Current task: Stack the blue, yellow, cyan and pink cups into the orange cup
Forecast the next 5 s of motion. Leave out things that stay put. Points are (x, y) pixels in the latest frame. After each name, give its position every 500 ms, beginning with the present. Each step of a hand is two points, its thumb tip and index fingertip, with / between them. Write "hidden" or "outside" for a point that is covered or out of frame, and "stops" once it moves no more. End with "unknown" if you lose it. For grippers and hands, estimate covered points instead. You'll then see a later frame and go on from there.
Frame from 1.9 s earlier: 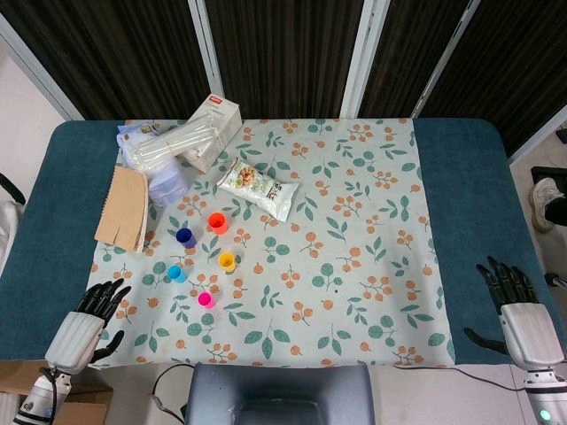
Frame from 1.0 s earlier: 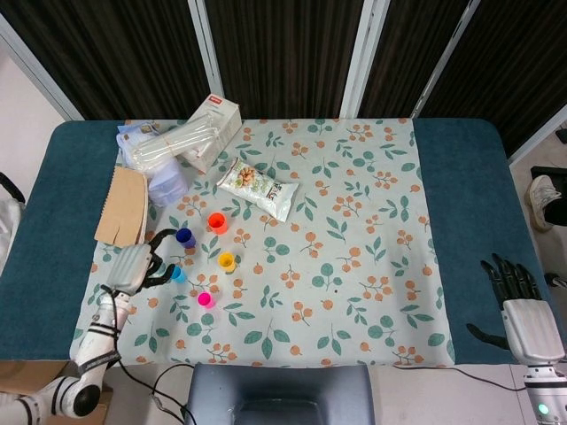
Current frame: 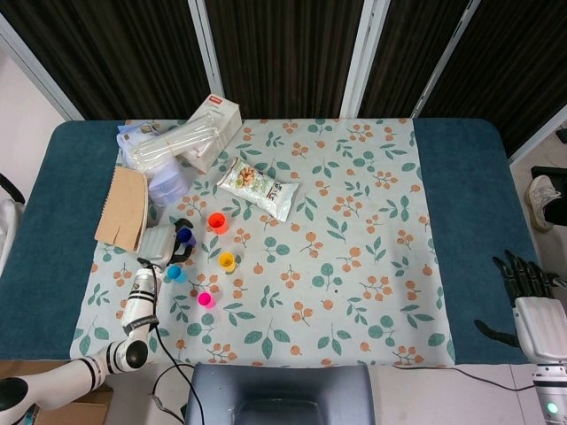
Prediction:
dark blue cup: (186, 237) (186, 233) (196, 218) (214, 215) (214, 217) (217, 221) stops
yellow cup: (227, 262) (227, 262) (227, 262) (227, 262) (227, 262) (227, 262) (227, 262) (227, 262) (227, 262) (226, 242) (216, 220)
left robot hand: (190, 245)/(193, 227) (190, 241)/(193, 225) (200, 225)/(202, 210) (218, 222)/(220, 208) (217, 224)/(219, 210) (220, 229)/(221, 194) (226, 259)/(233, 223) (226, 269)/(234, 243) (226, 270)/(233, 252) (226, 251)/(230, 233) (217, 228)/(219, 211)
right robot hand: (475, 321)/(493, 258) (476, 321)/(494, 258) (477, 321)/(497, 258) (482, 321)/(504, 256) (483, 321)/(505, 256) (484, 321)/(506, 256) (480, 324)/(501, 259) (481, 325)/(501, 260) (481, 326)/(502, 260) (482, 325)/(504, 260) (484, 324)/(507, 258)

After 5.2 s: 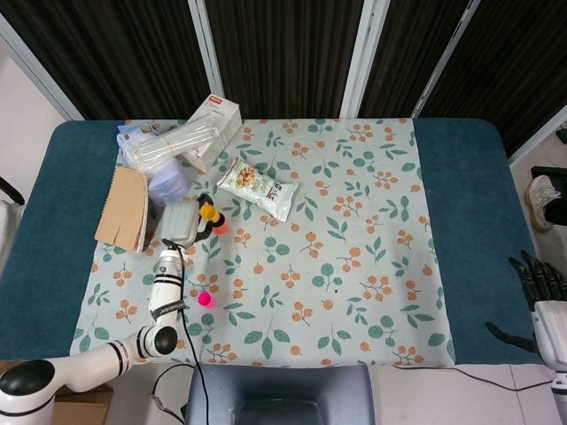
cyan cup: hidden hidden hidden (177, 274) (177, 274) (176, 273) (176, 271) (197, 239) (210, 215) (214, 214) (217, 219)
left robot hand: (211, 221)/(213, 205) (214, 227)/(217, 203) (215, 241)/(216, 201) (191, 279)/(197, 247) (182, 282)/(187, 260) (178, 280)/(182, 262) (178, 278)/(181, 263) (199, 247)/(202, 231) (213, 223)/(214, 207) (215, 221)/(217, 206) (220, 228)/(221, 194)

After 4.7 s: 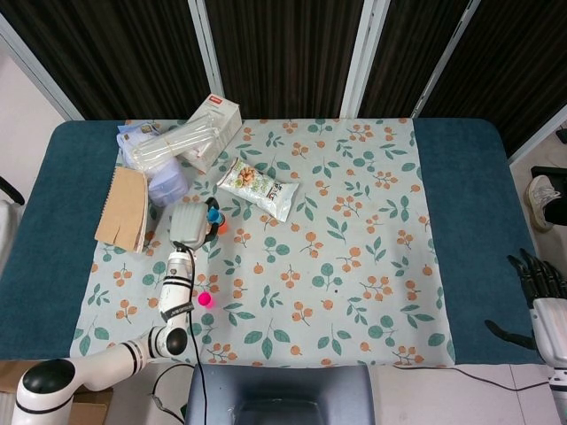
pink cup: (206, 300) (206, 300) (206, 300) (206, 300) (206, 300) (205, 299) (205, 291) (213, 248) (223, 217) (219, 215) (217, 217)
left robot hand: (216, 223)/(218, 209) (218, 242)/(220, 201) (199, 304)/(209, 262) (202, 314)/(212, 283) (204, 310)/(211, 289) (205, 307)/(210, 291) (206, 298)/(211, 284) (215, 256)/(219, 241) (225, 224)/(228, 209) (221, 222)/(223, 207) (218, 224)/(219, 196)
right robot hand: (485, 321)/(508, 256) (482, 323)/(504, 258) (476, 328)/(494, 263) (476, 330)/(492, 264) (477, 330)/(495, 264) (478, 330)/(496, 264) (478, 330)/(496, 264) (480, 328)/(499, 263) (485, 324)/(509, 258) stops

